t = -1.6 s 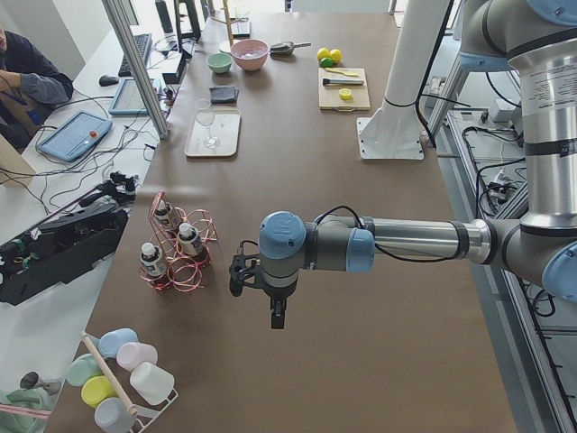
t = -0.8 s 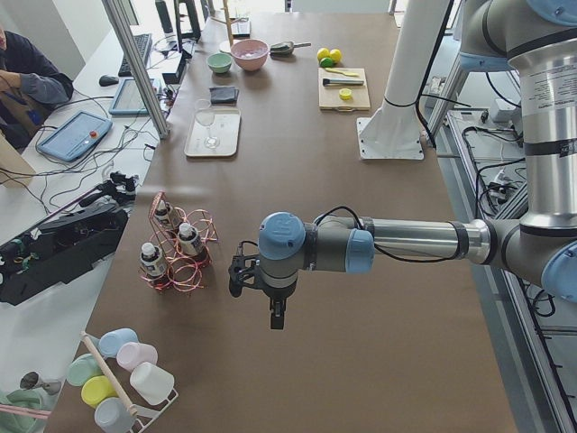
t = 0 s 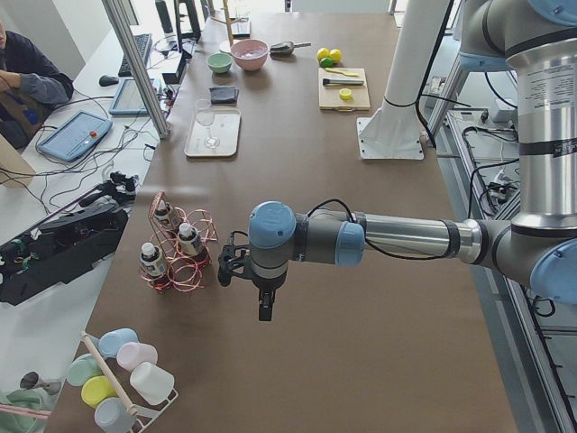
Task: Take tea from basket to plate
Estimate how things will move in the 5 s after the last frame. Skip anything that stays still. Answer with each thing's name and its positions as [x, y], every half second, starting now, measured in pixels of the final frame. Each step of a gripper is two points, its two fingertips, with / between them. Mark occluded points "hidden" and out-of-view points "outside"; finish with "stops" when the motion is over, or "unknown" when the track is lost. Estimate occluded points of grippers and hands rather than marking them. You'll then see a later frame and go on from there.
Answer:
robot's left gripper: [265, 314]/[269, 281] [255, 305]/[260, 272] [240, 293]/[251, 261] [211, 276]/[234, 251] [162, 250]/[196, 236] [144, 222]/[179, 212] [136, 195]/[168, 194] [130, 198]/[161, 200] [135, 204]/[165, 207] [141, 206]/[171, 209] [148, 207]/[174, 210]

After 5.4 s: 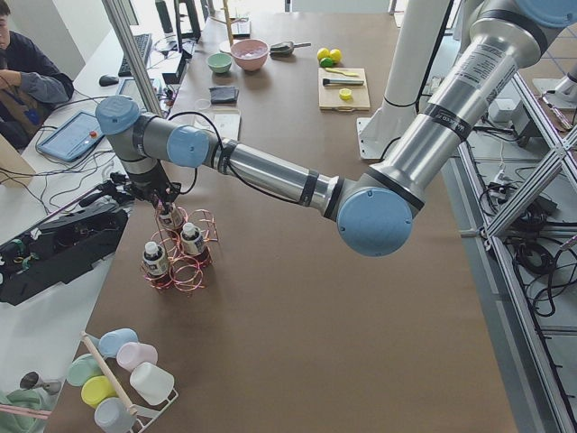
copper wire basket: [182, 248] [196, 232] [204, 213] [236, 188] [274, 161] [308, 137] [313, 125] [310, 125] [307, 124] [294, 123] [292, 125]
tea bottle with white cap: [170, 220] [182, 204] [192, 184] [225, 161] [262, 138] [295, 116] [299, 105] [296, 106] [292, 107] [281, 105] [281, 106]
tea bottle with white cap: [157, 263] [176, 251] [184, 229] [217, 202] [256, 175] [290, 149] [298, 138] [297, 138] [294, 137] [281, 135] [281, 137]
tea bottle with white cap: [195, 244] [211, 226] [221, 206] [252, 181] [287, 155] [318, 131] [322, 123] [319, 121] [315, 120] [303, 121] [302, 123]
robot's left gripper: [159, 208]/[167, 208] [165, 189]/[173, 189] [180, 160]/[189, 161] [210, 132]/[218, 133] [263, 103]/[270, 104] [297, 88]/[303, 88] [311, 80]/[317, 79] [307, 78]/[313, 77] [299, 81]/[305, 81] [293, 81]/[299, 81] [291, 86]/[296, 86]
robot's right gripper: [291, 2]/outside [291, 2]/outside [291, 2]/outside [291, 2]/outside [288, 5]/outside [278, 12]/[274, 5] [271, 14]/[263, 9] [274, 25]/[264, 22] [276, 37]/[263, 34] [277, 54]/[263, 48] [276, 67]/[261, 59]

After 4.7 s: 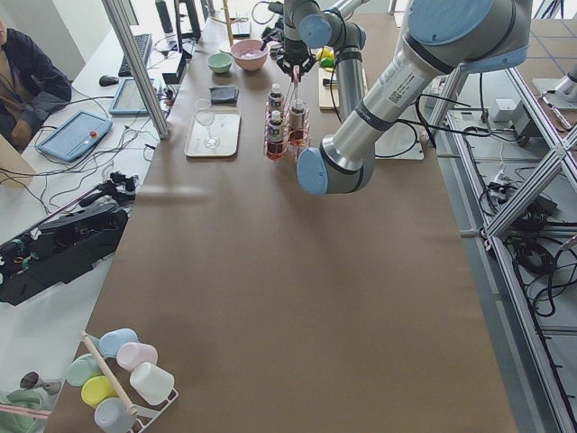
copper wire basket: [288, 123] [296, 128] stops
tea bottle with white cap: [276, 104] [287, 109] [287, 109] [287, 108] [287, 107] [287, 107] [287, 107] [287, 107] [286, 103] [286, 100] [284, 95]
tea bottle with white cap: [275, 134] [287, 139] stops
tea bottle with white cap: [297, 122] [307, 124] stops
robot's right gripper: [277, 59]/[262, 53] [276, 70]/[261, 62] [276, 74]/[261, 65] [277, 79]/[263, 70] [282, 78]/[267, 69] [289, 84]/[275, 76] [295, 90]/[280, 81] [295, 94]/[281, 85] [290, 98]/[278, 90] [284, 96]/[279, 92] [283, 82]/[278, 78]

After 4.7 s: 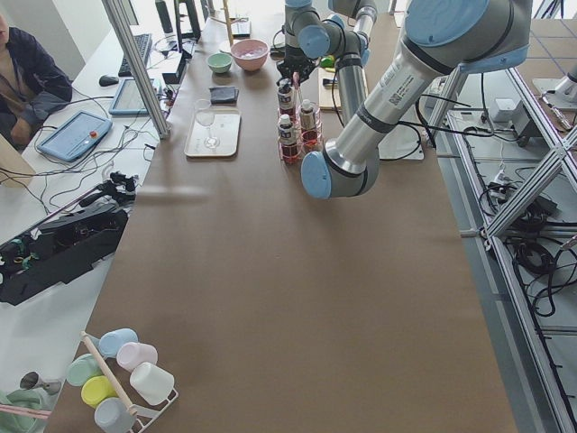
copper wire basket: [300, 127] [300, 127] [300, 127] [297, 125] [291, 123] [279, 126] [267, 129] [253, 143] [235, 167] [218, 192] [203, 217]
tea bottle with white cap: [286, 98] [283, 92] [278, 85] [257, 70] [239, 61] [228, 73] [217, 86] [212, 94] [213, 98] [213, 103] [214, 104]
tea bottle with white cap: [288, 138] [288, 138] [287, 138] [284, 136] [279, 135] [266, 139] [253, 142] [236, 157] [217, 183] [197, 209] [180, 236]
tea bottle with white cap: [308, 124] [308, 124] [308, 123] [305, 121] [300, 120] [288, 122] [276, 125] [262, 138] [246, 162] [230, 187] [215, 211]
robot's left gripper: [292, 86]/[298, 86] [292, 86]/[298, 86] [293, 86]/[298, 86] [292, 85]/[298, 85] [287, 82]/[293, 81] [277, 78]/[283, 78] [259, 82]/[265, 82] [234, 96]/[241, 97] [206, 124]/[214, 124] [188, 153]/[196, 153] [177, 179]/[185, 180]
robot's right gripper: [283, 90]/[278, 86] [281, 76]/[276, 72] [267, 58]/[262, 55] [246, 38]/[242, 35] [225, 40]/[222, 37] [203, 53]/[201, 50] [202, 70]/[201, 66] [202, 78]/[200, 74] [203, 82]/[202, 78] [204, 84]/[202, 77] [207, 84]/[203, 73]

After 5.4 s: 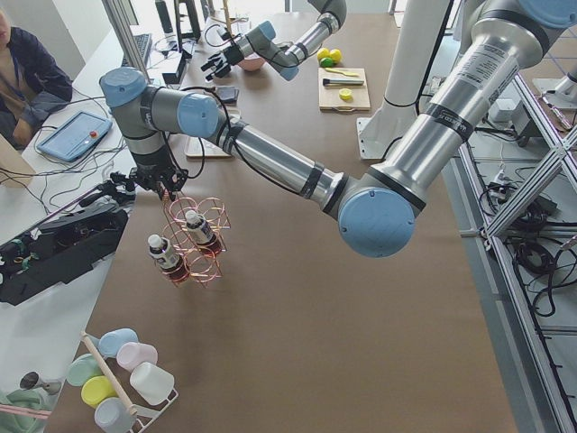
copper wire basket: [193, 239] [189, 247] [186, 252] stops
tea bottle with white cap: [168, 258] [161, 266] [158, 272] [161, 272] stops
tea bottle with white cap: [203, 233] [197, 241] [195, 247] [199, 248] [202, 249] [202, 249] [202, 249] [202, 249] hidden hidden hidden
robot's left gripper: [166, 199]/[174, 199] [157, 214]/[166, 214] [159, 219]/[167, 220] [159, 220]/[168, 221] [148, 217]/[179, 219] [151, 237]/[186, 229] [178, 259]/[203, 234] [205, 287]/[218, 256] [227, 318]/[234, 285] [235, 327]/[242, 293] [232, 327]/[239, 293]
robot's right gripper: [207, 78]/[203, 69] [201, 58]/[197, 50] [206, 51]/[206, 44] [230, 37]/[234, 29] [264, 17]/[267, 8] [287, 9]/[289, 2] [288, 14]/[290, 7] [292, 12]/[294, 5] [293, 8]/[296, 1] stops

